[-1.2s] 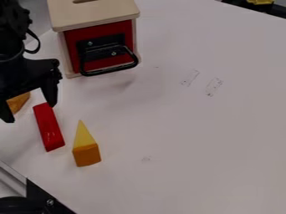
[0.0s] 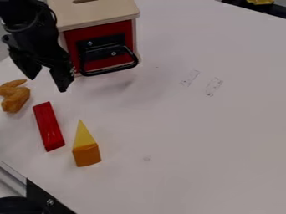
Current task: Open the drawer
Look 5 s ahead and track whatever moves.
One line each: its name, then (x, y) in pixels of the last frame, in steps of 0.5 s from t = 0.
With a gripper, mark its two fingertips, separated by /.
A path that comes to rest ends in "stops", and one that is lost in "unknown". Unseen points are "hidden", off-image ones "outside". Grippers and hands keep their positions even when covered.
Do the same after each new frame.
red wooden drawer with black handle: (95, 35) (95, 35) (95, 35) (95, 35) (96, 36) (96, 37) (97, 38) (99, 46) (103, 55) (107, 63) (108, 66)
black robot gripper: (32, 79)/(63, 91) (54, 71)/(72, 85) (74, 67)/(84, 84) (91, 68)/(100, 88) (97, 72)/(104, 89) (100, 76)/(105, 89) (103, 80)/(106, 89) (107, 89)/(110, 99) (111, 101)/(114, 110) (115, 111)/(118, 121) (113, 106)/(121, 127)

